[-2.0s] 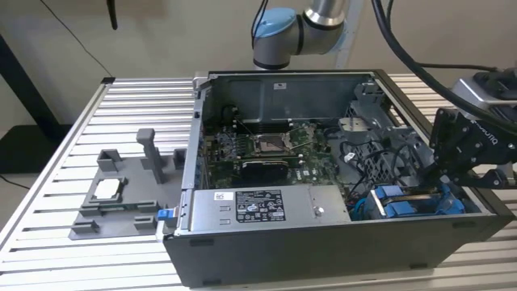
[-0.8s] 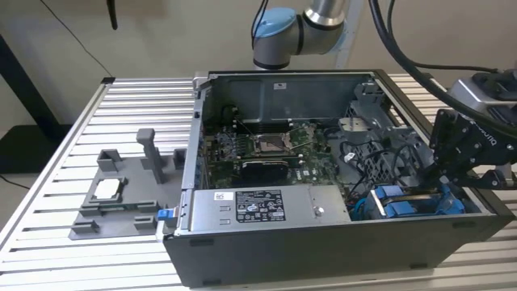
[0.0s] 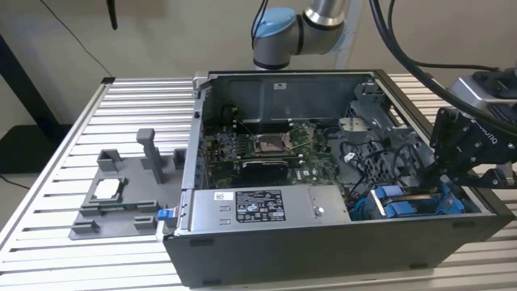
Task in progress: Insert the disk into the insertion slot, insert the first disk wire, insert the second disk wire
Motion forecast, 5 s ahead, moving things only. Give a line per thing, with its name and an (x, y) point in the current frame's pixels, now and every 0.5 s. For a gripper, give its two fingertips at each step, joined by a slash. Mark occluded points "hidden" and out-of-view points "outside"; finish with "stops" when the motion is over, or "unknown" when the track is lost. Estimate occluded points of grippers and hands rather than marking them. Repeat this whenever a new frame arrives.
gripper: (427, 178)/(430, 183) (427, 178)/(430, 184) (427, 179)/(430, 184) (427, 180)/(430, 185) (427, 181)/(429, 186) (425, 182)/(428, 188) (425, 178)/(430, 188) (428, 172)/(434, 182) (429, 167)/(435, 177) (427, 163)/(432, 173) (422, 160)/(428, 170)

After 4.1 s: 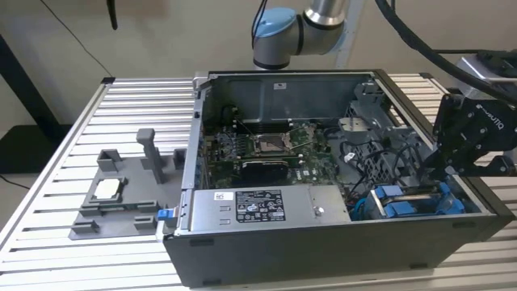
gripper: (429, 166)/(435, 176) (426, 163)/(432, 172) (421, 159)/(427, 168) (420, 157)/(426, 167) (421, 156)/(426, 166) (421, 155)/(426, 164) (417, 151)/(423, 161) (417, 145)/(423, 155) (417, 140)/(422, 149) (413, 135)/(418, 144) (405, 133)/(410, 142)

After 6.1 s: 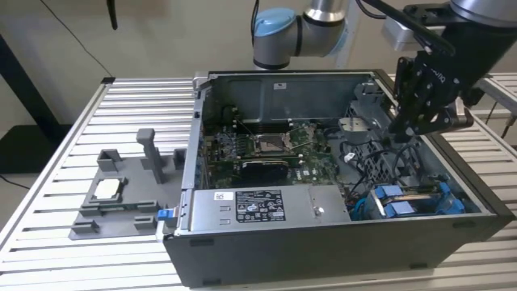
gripper: (394, 132)/(399, 141) (391, 131)/(396, 140) (388, 132)/(393, 140) (386, 133)/(391, 142) (385, 135)/(390, 144) (384, 136)/(389, 144) (382, 136)/(388, 145) (379, 137)/(385, 145) (377, 137)/(382, 145) stops

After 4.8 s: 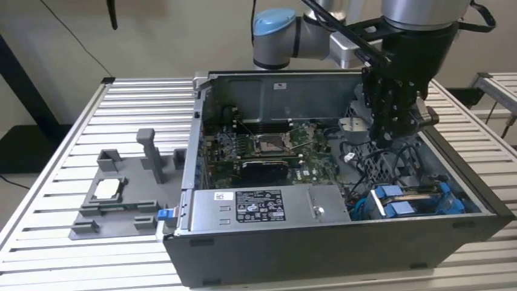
gripper: (376, 138)/(382, 146) (375, 140)/(381, 147) (376, 138)/(383, 145) (373, 138)/(380, 145) (373, 138)/(380, 145) (374, 138)/(381, 145) (374, 138)/(381, 145) (374, 139)/(380, 145) (376, 141)/(379, 144) (378, 144)/(381, 147) (382, 149)/(385, 151)

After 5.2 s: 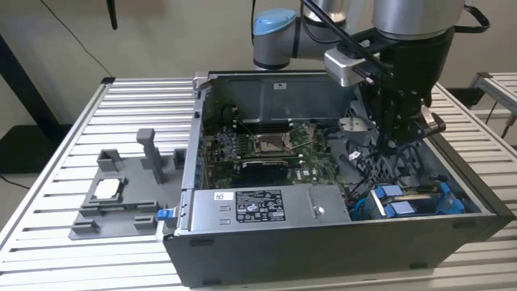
black disk cable with white tag: (366, 157) (368, 157) (371, 157) (373, 157) (375, 157) (374, 157) (373, 157) (374, 157) stops
gripper: (384, 150)/(387, 153) (389, 155)/(392, 157) (394, 158)/(397, 161) (400, 160)/(403, 163) (401, 162)/(404, 165) (399, 163)/(402, 166) (398, 163)/(401, 166) (400, 166)/(402, 168) (403, 169)/(406, 172) (406, 173)/(409, 176) (406, 172)/(409, 175)

